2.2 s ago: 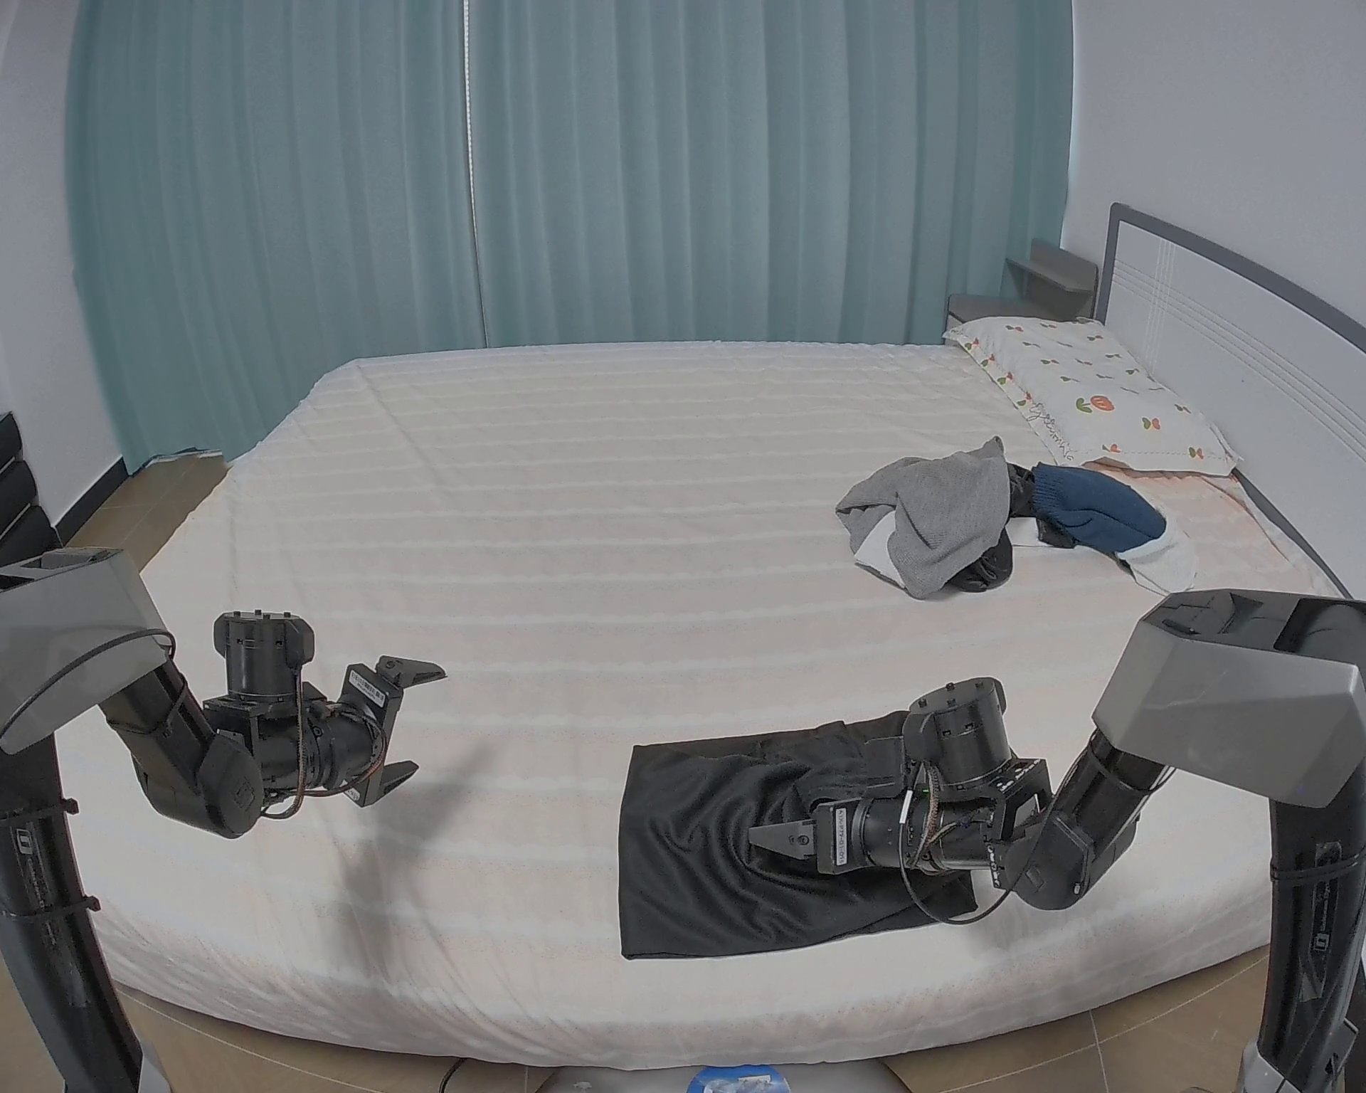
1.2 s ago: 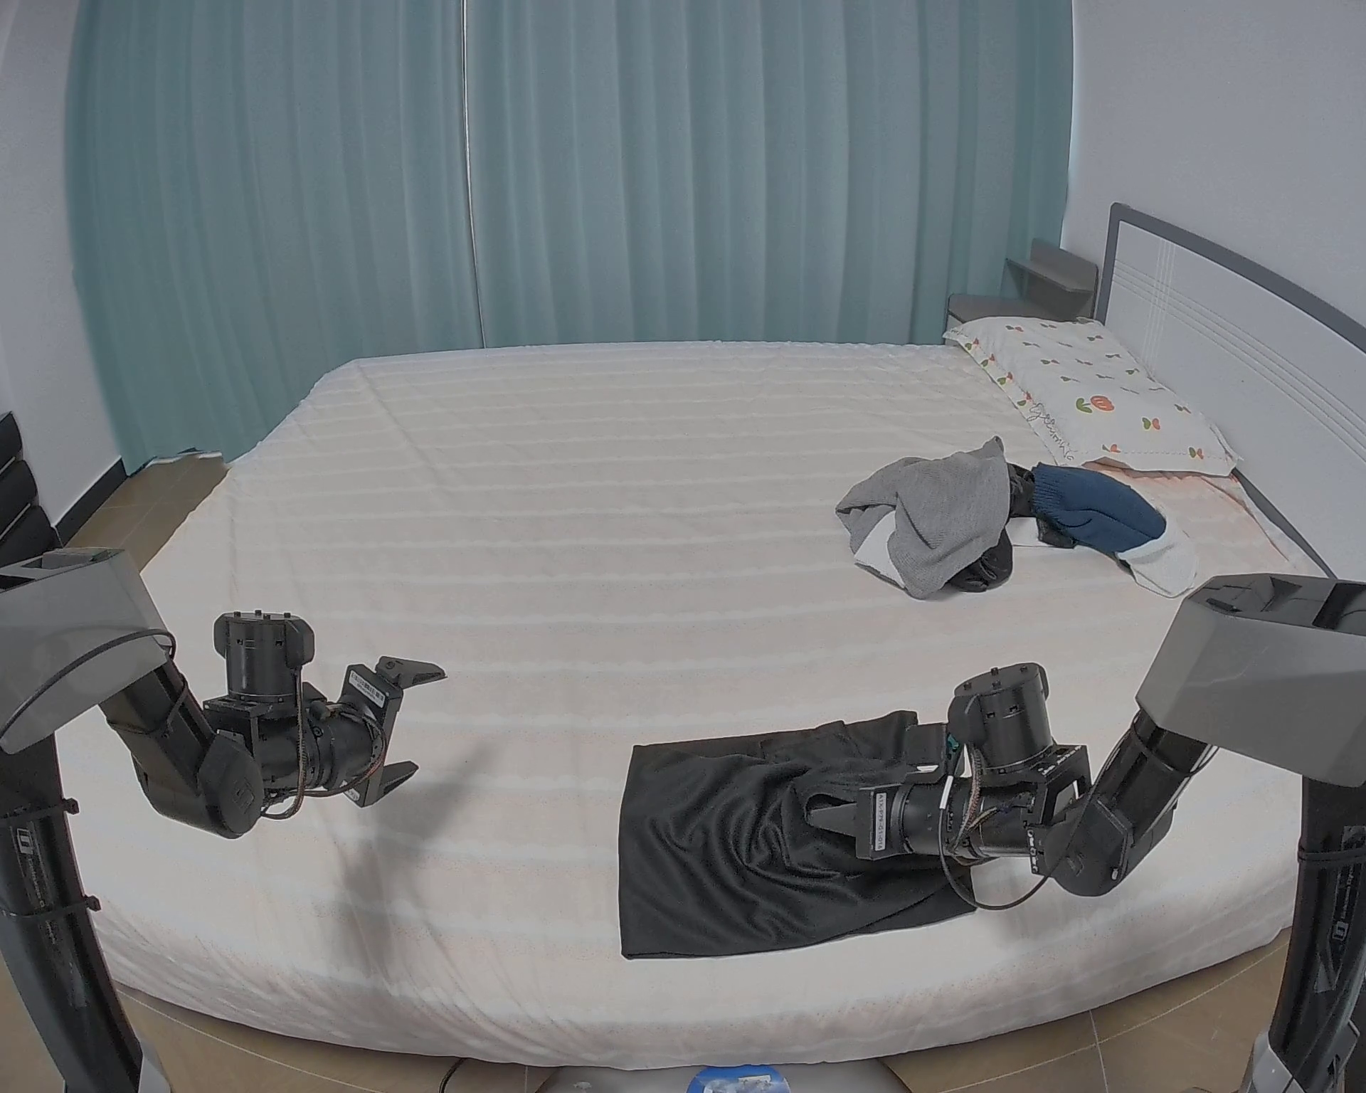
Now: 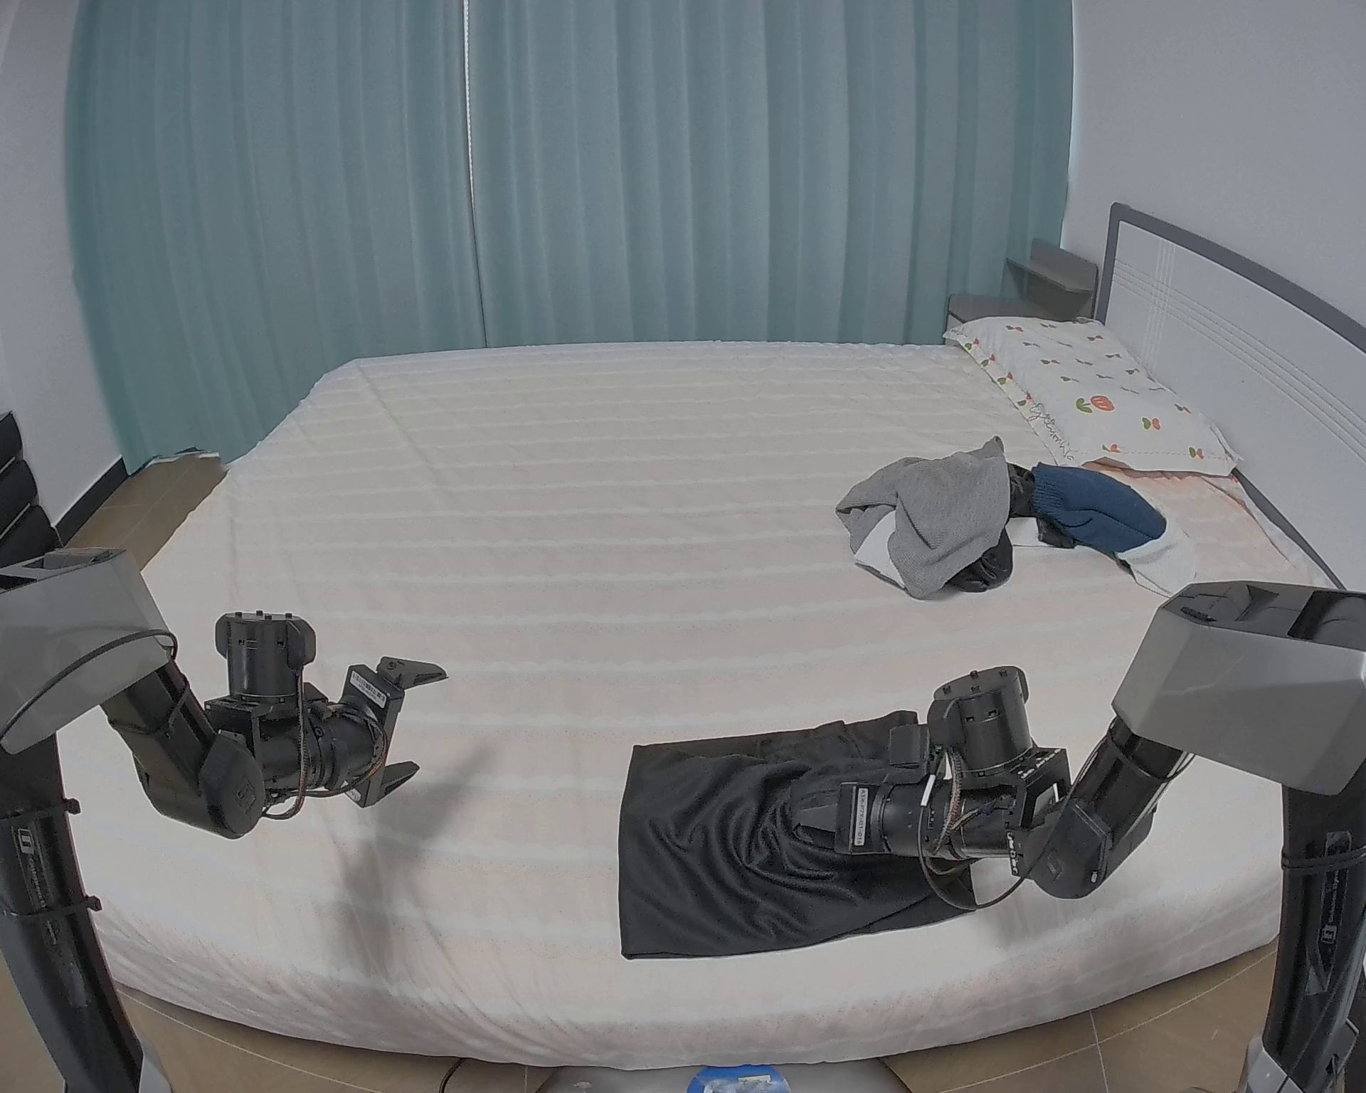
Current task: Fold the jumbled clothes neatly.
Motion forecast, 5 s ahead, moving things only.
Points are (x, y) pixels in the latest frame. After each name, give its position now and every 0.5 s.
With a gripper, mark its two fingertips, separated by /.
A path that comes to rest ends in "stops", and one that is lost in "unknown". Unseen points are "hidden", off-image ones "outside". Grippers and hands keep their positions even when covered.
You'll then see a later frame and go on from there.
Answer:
robot's left gripper: (416, 765)/(442, 676) (416, 766)/(442, 677) (416, 766)/(442, 677) (416, 766)/(442, 678) (416, 766)/(442, 678) (416, 767)/(444, 679) (417, 770)/(446, 683) (512, 749)/(557, 669) (596, 770)/(665, 713) (632, 772)/(699, 726) (646, 747)/(651, 744)
robot's right gripper: (810, 804)/(814, 805) (895, 786)/(899, 786) (979, 787)/(983, 787) (1009, 820)/(1019, 821) (947, 760)/(1004, 785) (916, 759)/(928, 768) (936, 715)/(938, 718) stops

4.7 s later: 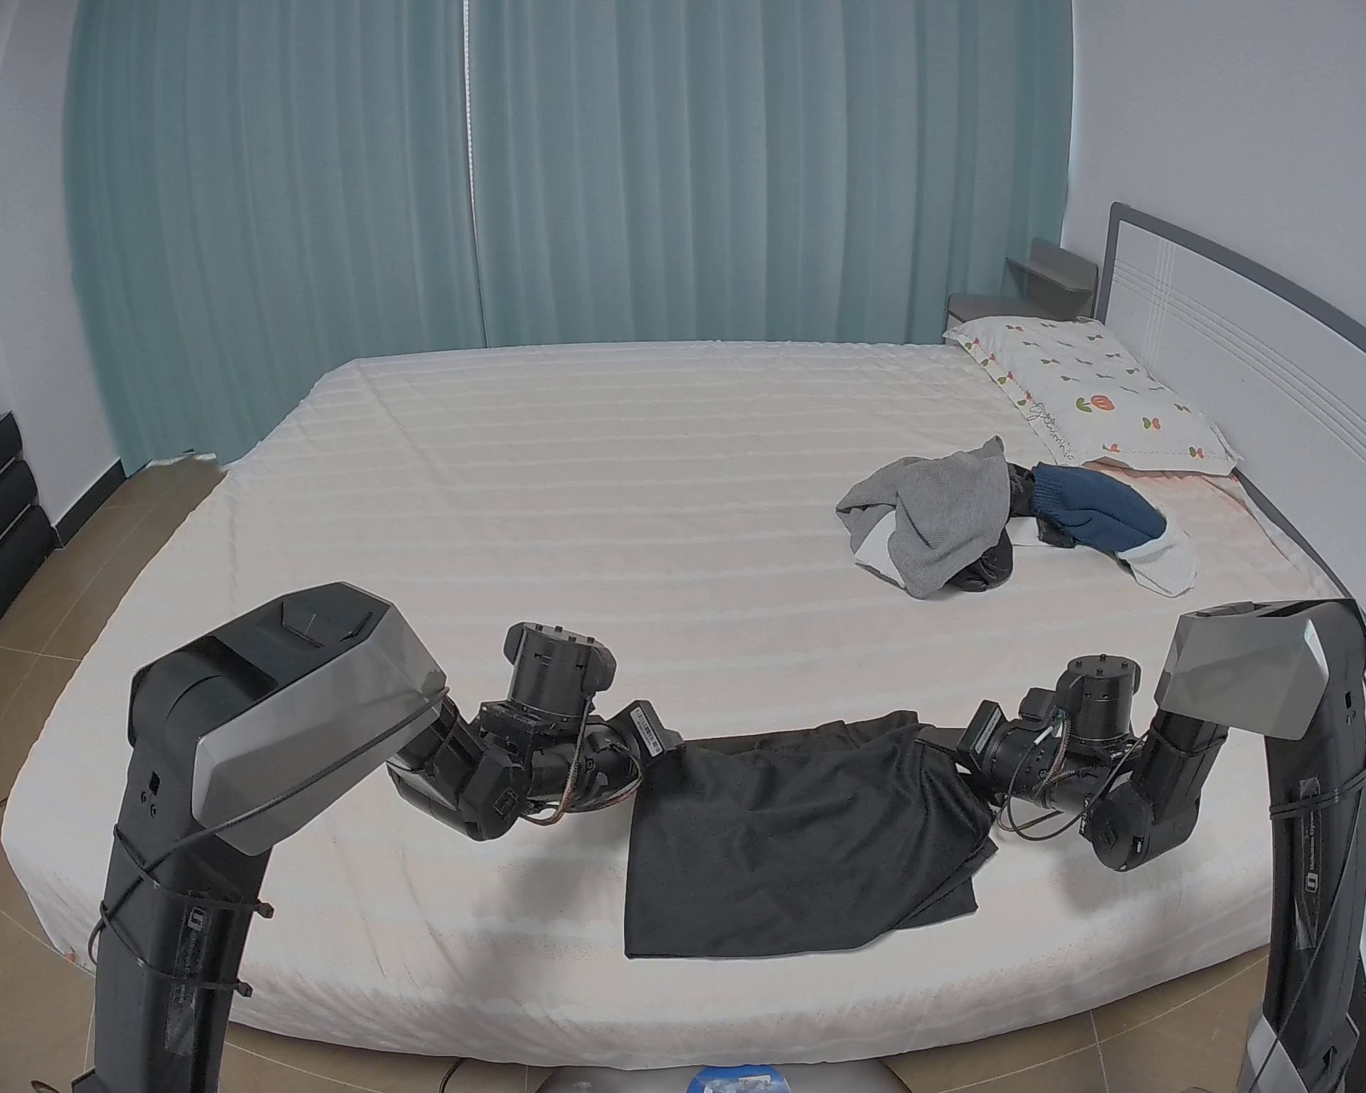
black folded garment: (800, 837) (798, 833) (792, 830) (790, 830) (787, 830) (784, 830) (778, 827) (775, 826) (775, 826) (775, 826) (756, 822)
robot's left gripper: (657, 757)/(672, 746) (633, 747)/(638, 744) (617, 746)/(622, 743) (617, 746)/(621, 742) (617, 745)/(622, 742) (606, 744)/(610, 740) (605, 744)/(609, 740) (607, 743)/(611, 740) (605, 744)/(610, 741) (600, 742)/(604, 738) (586, 738)/(590, 735)
robot's right gripper: (925, 724)/(927, 728) (935, 722)/(937, 725) (939, 719)/(944, 725) (905, 694)/(940, 746) (917, 646)/(934, 711) (964, 630)/(975, 695) (892, 683)/(917, 738) (901, 667)/(923, 724) (946, 644)/(965, 704) (936, 731)/(968, 776) (904, 812)/(953, 824)

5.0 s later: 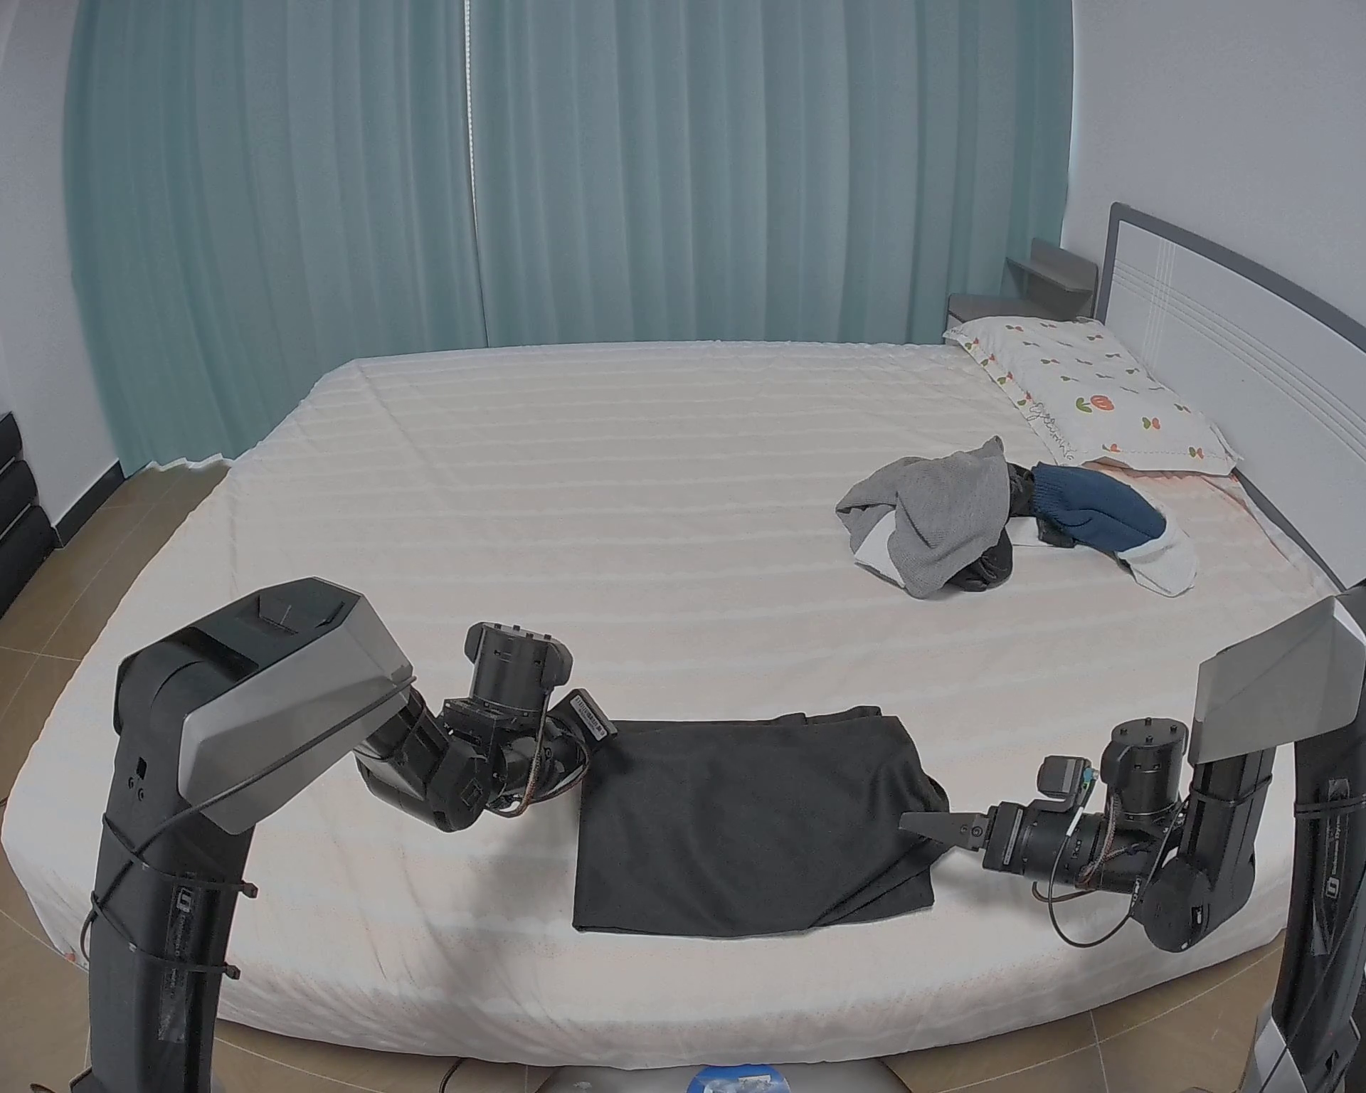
robot's right gripper: (904, 812)/(953, 824) (931, 824)/(933, 825) (961, 848)/(964, 849) (998, 822)/(1001, 823) (991, 835)/(1000, 835) (912, 833)/(963, 834) (938, 844)/(942, 844) (964, 854)/(967, 854) (934, 810)/(985, 819) (890, 703)/(944, 734) (868, 705)/(900, 723)

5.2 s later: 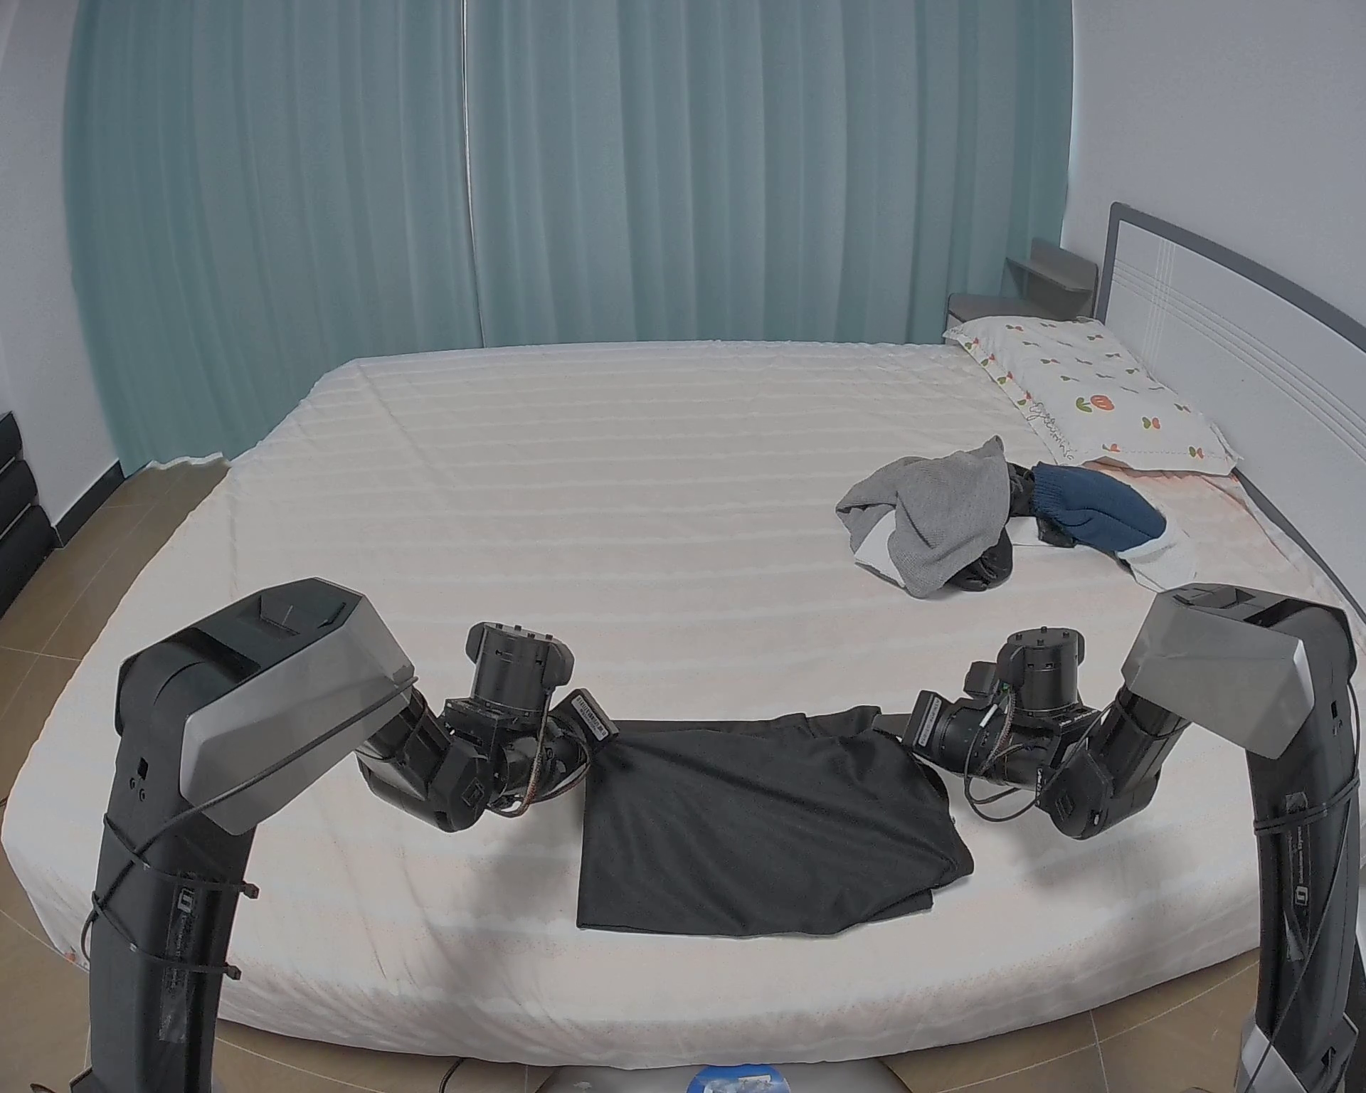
robot's left gripper: (588, 738)/(592, 734) (585, 734)/(589, 731) (585, 734)/(589, 730) (577, 741)/(597, 724) (550, 758)/(612, 696) (505, 740)/(555, 667) stops
robot's right gripper: (881, 709)/(884, 711) (899, 686)/(902, 688) (901, 676)/(904, 678) (874, 674)/(919, 707) (907, 736)/(961, 778) (929, 788)/(977, 825) (966, 832)/(969, 834) (975, 845)/(984, 850) (950, 785)/(1009, 813) (887, 687)/(946, 724) (856, 676)/(913, 717)

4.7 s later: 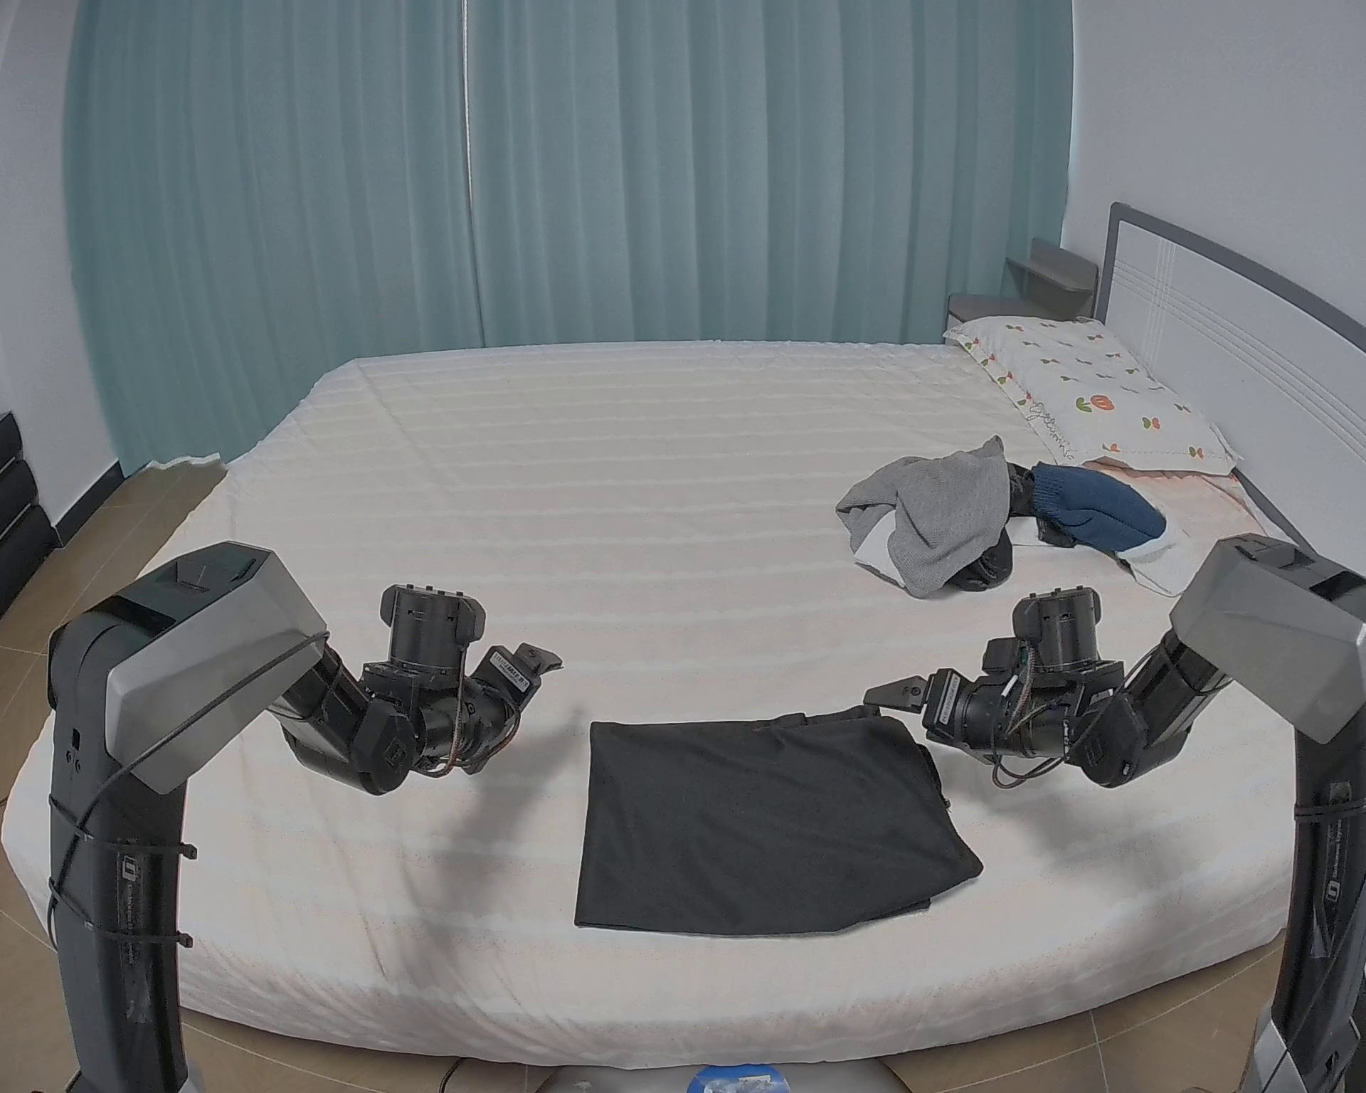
black folded garment: (768, 824) (768, 824) (770, 822) (771, 822) (768, 807) (765, 788) (763, 777) stops
robot's left gripper: (504, 737)/(556, 665) (504, 736)/(556, 665) (504, 736)/(556, 665) (504, 737)/(557, 668) (506, 741)/(561, 672) (522, 766)/(582, 700) (569, 777)/(646, 737) (618, 767)/(633, 759) (612, 766)/(617, 763) (605, 754)/(611, 750) (592, 759)/(597, 755)
robot's right gripper: (868, 689)/(928, 725) (852, 676)/(907, 718) (884, 695)/(887, 698) (895, 692)/(898, 694) (883, 677)/(935, 726) (942, 665)/(972, 734) (944, 692)/(970, 762) stops

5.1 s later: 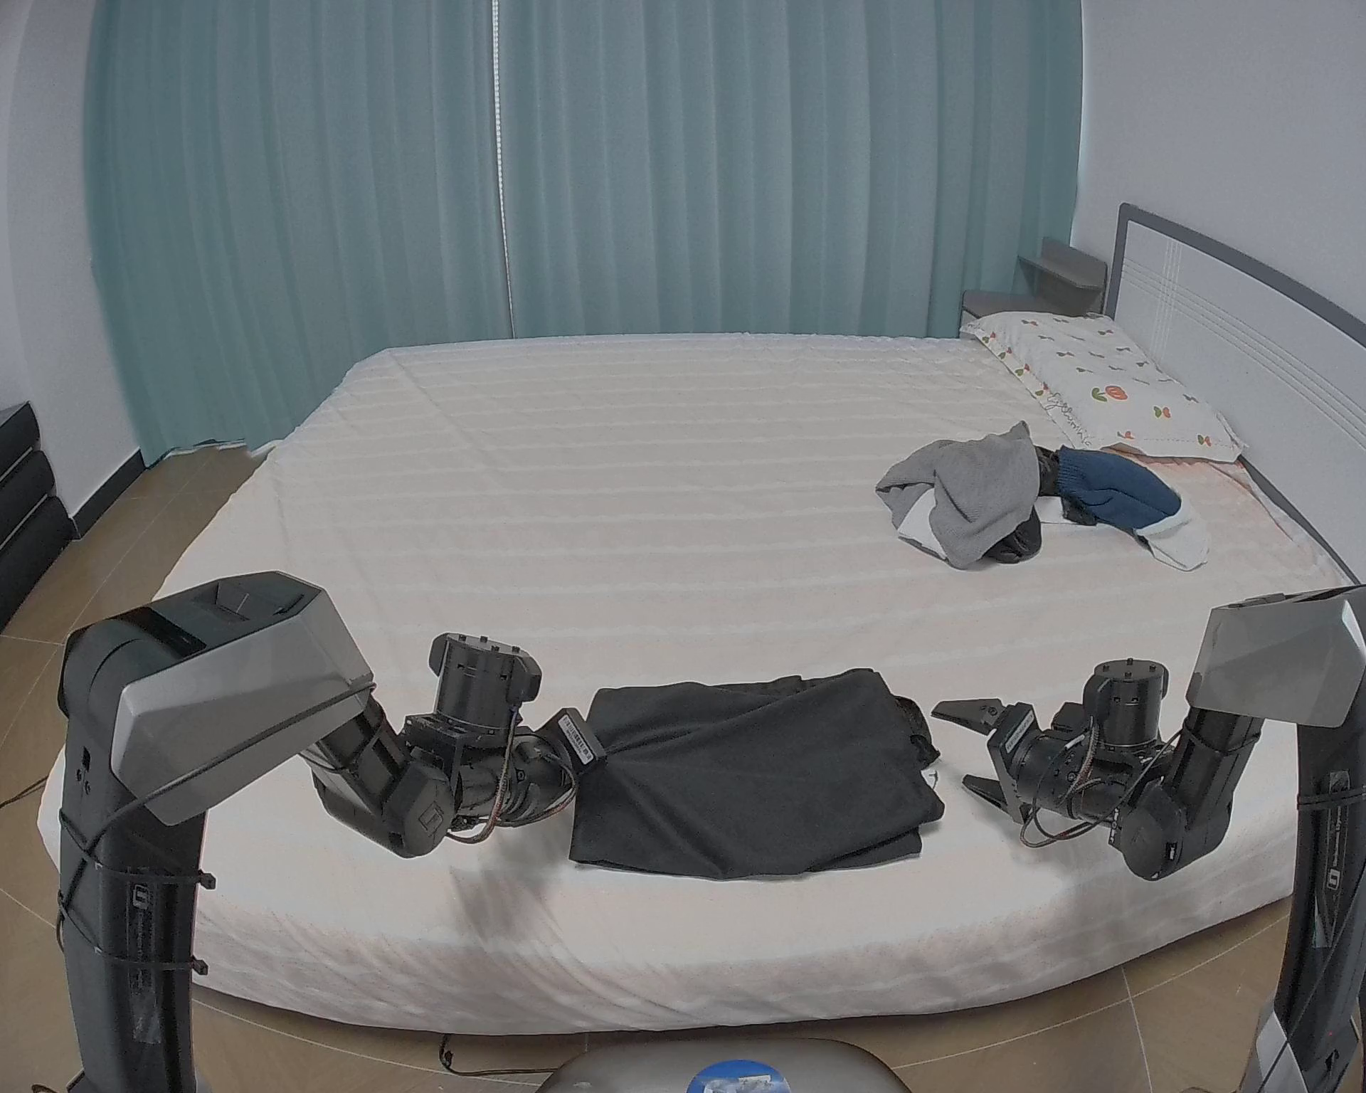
black folded garment: (753, 777) (746, 782) (744, 790) (744, 799) stops
robot's left gripper: (588, 760)/(593, 756) (574, 764)/(579, 760) (575, 779)/(580, 775) (567, 800)/(601, 774) (549, 811)/(623, 755) (531, 789)/(602, 730) (481, 800)/(552, 735) (329, 692)/(418, 631) (110, 655)/(202, 627) outside/(18, 755) outside
robot's right gripper: (940, 702)/(968, 770) (940, 701)/(968, 768) (941, 705)/(969, 772) (941, 706)/(968, 772) (941, 707)/(969, 774) (925, 721)/(957, 784) (922, 720)/(964, 779) (1044, 678)/(1104, 708) (1203, 694)/(1265, 691) (1317, 866)/outside (1363, 904)/outside

